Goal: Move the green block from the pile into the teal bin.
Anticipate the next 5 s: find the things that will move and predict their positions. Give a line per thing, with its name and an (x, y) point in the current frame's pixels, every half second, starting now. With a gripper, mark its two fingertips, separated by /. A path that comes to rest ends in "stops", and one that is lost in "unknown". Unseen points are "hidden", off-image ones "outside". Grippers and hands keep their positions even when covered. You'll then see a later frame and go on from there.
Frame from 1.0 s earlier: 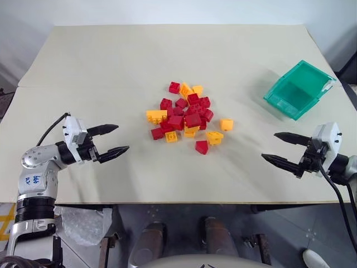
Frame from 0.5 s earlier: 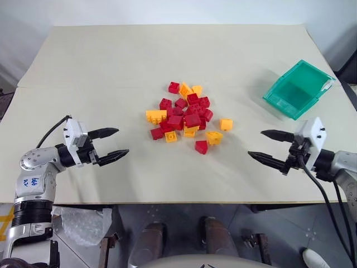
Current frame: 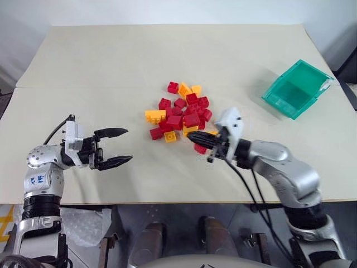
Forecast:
green block: hidden hidden (186, 115) (170, 119) (176, 122) (178, 122) (176, 122) (174, 121) (178, 117) (203, 101) (271, 76)
long yellow block: (156, 116) (152, 117) (150, 117) (138, 118) (143, 117) (146, 117) (143, 117) (141, 117) (140, 118) (144, 116) (144, 116)
yellow studded block: (213, 137) hidden (220, 135) hidden (222, 135) (224, 134) (222, 134) (220, 133) (218, 133) (223, 133) (222, 133)
small yellow block: hidden (223, 123) hidden (234, 125) hidden (241, 128) (239, 127) hidden hidden (239, 126) (239, 126)
small red block: (192, 120) hidden (214, 102) (208, 104) (213, 104) (216, 104) (213, 104) (212, 103) hidden hidden (213, 102)
left gripper: (128, 131)/(133, 156) (125, 129)/(130, 157) (121, 132)/(127, 161) (118, 129)/(126, 157) (115, 127)/(124, 155) (116, 130)/(123, 158) (114, 127)/(122, 155) (114, 128)/(123, 156) (120, 128)/(128, 156) (143, 118)/(151, 147) (179, 97)/(191, 126)
right gripper: (187, 134)/(187, 136) (176, 114)/(176, 116) (204, 106)/(204, 108) (172, 111)/(172, 113) (196, 123)/(195, 126) (260, 125)/(252, 149) (214, 104)/(203, 126) (176, 108)/(170, 126) (178, 110)/(171, 122) (205, 96)/(198, 106) (271, 70)/(264, 81)

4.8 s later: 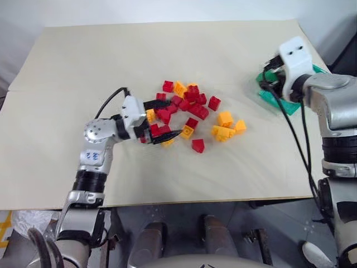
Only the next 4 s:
green block: (266, 79) (277, 71) (283, 106) (288, 128) (287, 128) (286, 128) (283, 104) (279, 87) (278, 85)
left gripper: (170, 102)/(183, 131) (192, 90)/(202, 118) (176, 96)/(187, 121) (165, 102)/(177, 126) (169, 105)/(179, 131) (173, 109)/(182, 136) (172, 105)/(181, 132) (164, 103)/(175, 129) (146, 107)/(158, 129)
right gripper: (267, 73)/(259, 84) (278, 66)/(270, 75) (285, 71)/(274, 84) (291, 91)/(275, 109) (289, 106)/(274, 121) (288, 121)/(273, 133) (290, 89)/(276, 103) (285, 74)/(270, 91) (268, 98)/(255, 118)

